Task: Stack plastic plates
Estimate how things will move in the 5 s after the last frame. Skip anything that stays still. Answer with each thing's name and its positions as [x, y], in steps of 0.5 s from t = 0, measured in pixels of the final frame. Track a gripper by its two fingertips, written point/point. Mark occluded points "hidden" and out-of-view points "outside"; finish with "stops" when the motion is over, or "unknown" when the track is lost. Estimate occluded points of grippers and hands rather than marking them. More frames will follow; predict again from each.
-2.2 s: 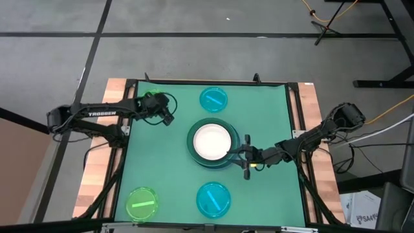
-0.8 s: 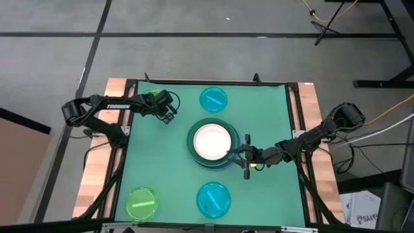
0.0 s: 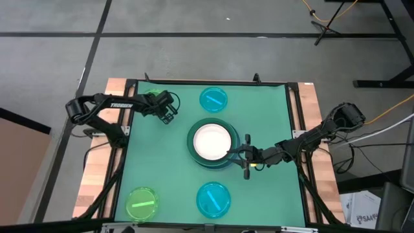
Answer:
small translucent green plate: [151, 100] [152, 100] [152, 99] [151, 98] [154, 100] [165, 107] [182, 117] [197, 129] [213, 142] stops
robot's left gripper: [162, 108]/[164, 110] [160, 106]/[162, 108] [158, 105]/[161, 107] [159, 105]/[159, 106] [163, 109]/[163, 109] [172, 115]/[172, 115] [187, 128]/[187, 128] [206, 147]/[206, 147] [214, 155]/[214, 155] [214, 154]/[215, 156] [207, 160]/[207, 164]
robot's right gripper: [226, 159]/[227, 152] [226, 159]/[227, 152] [226, 158]/[227, 152] [226, 158]/[227, 152] [226, 159]/[226, 153] [226, 161]/[226, 155] [227, 167]/[227, 161] [230, 171]/[230, 165] stops

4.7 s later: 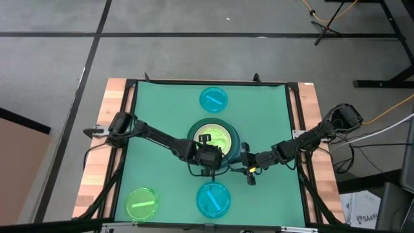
robot's left gripper: [214, 153]/[214, 156] [202, 164]/[202, 167] [184, 163]/[185, 167] [185, 161]/[187, 168] [169, 172]/[171, 178] [148, 176]/[151, 182] [147, 174]/[149, 179] [145, 181]/[148, 186] [145, 186]/[146, 189] [141, 186]/[142, 190] [142, 188]/[142, 189]
robot's right gripper: [231, 170]/[230, 164] [230, 169]/[230, 163] [230, 168]/[230, 162] [229, 168]/[229, 162] [229, 167]/[229, 161] [229, 167]/[229, 161] [229, 165]/[229, 159] [229, 164]/[229, 158] stops

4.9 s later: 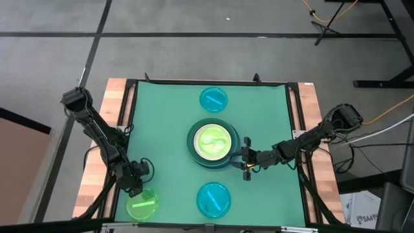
translucent green plate: [142, 204] [149, 201] [164, 197] [181, 177] [194, 161] [204, 151] [210, 145] stops
robot's left gripper: [142, 188]/[142, 189] [145, 187]/[145, 187] [157, 184]/[157, 184] [173, 165]/[173, 165] [180, 151]/[180, 151] [191, 143]/[191, 143] [198, 137]/[198, 137] [199, 128]/[199, 128] [199, 129]/[199, 129] [199, 129]/[201, 131] [199, 146]/[201, 150]
robot's right gripper: [228, 162]/[228, 156] [228, 162]/[229, 156] [229, 167]/[229, 161] [234, 175]/[234, 168] stops

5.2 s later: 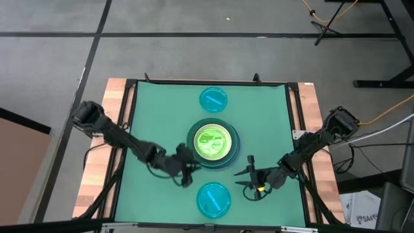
translucent blue plate: [213, 200] [213, 200] [213, 200] [212, 199] [212, 198] [213, 195] [213, 191] [212, 178] [210, 161] [209, 144] [209, 140]
robot's left gripper: [200, 163]/[201, 167] [207, 202]/[207, 206] [206, 210]/[206, 215] [208, 204]/[208, 208] [209, 196]/[210, 201] [210, 195]/[211, 199] [208, 203]/[209, 208] [201, 194]/[202, 200] [192, 181]/[192, 186] [188, 162]/[188, 167] [188, 163]/[189, 167]
robot's right gripper: [235, 182]/[234, 176] [233, 209]/[230, 202] [237, 221]/[234, 215] [229, 212]/[226, 207] [226, 208]/[223, 204] [224, 205]/[223, 203] [223, 204]/[222, 204] [222, 193]/[222, 193] [214, 163]/[214, 163] [210, 153]/[210, 153] [211, 152]/[211, 151]

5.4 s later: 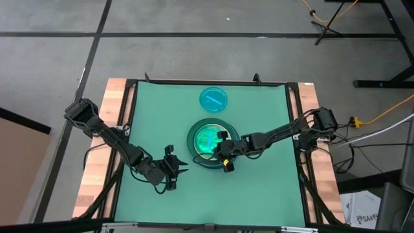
small translucent blue plate: [213, 100] [213, 100] [213, 100] [213, 100] [213, 100] [212, 100] [212, 100] [215, 101] [217, 104] [212, 124] [211, 138]
robot's left gripper: [188, 165]/[189, 169] [188, 164]/[189, 169] [190, 151]/[190, 155] [183, 136]/[184, 140] stops
robot's right gripper: [213, 155]/[212, 152] [220, 145]/[220, 138] [226, 102]/[228, 97] [230, 93]/[234, 91] [225, 97]/[228, 96] [222, 98]/[225, 97] [224, 98]/[225, 98] [225, 96]/[225, 96] [226, 93]/[226, 93] [219, 112]/[219, 112] [216, 125]/[216, 125]

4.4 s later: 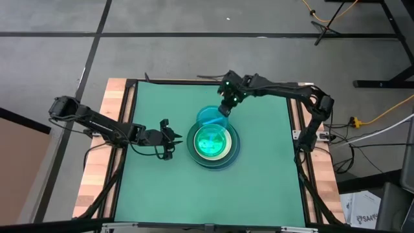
small translucent blue plate: [212, 120] [212, 138] stops
robot's left gripper: [182, 137]/[183, 141] [182, 137]/[183, 141] [183, 137]/[184, 141] [185, 137]/[186, 141] [186, 133]/[186, 137] [180, 127]/[180, 131] [174, 126]/[174, 130] [170, 126]/[171, 130] [170, 127]/[170, 131] [170, 127]/[170, 131] [168, 130]/[169, 133]
robot's right gripper: [220, 108]/[220, 108] [216, 124]/[216, 124] [214, 125]/[215, 122] [218, 121]/[219, 116] [226, 121]/[227, 115] [234, 116]/[235, 111] [241, 116]/[243, 111] [249, 116]/[250, 110] [248, 119]/[249, 116] [254, 118]/[254, 118] [260, 119]/[260, 119]

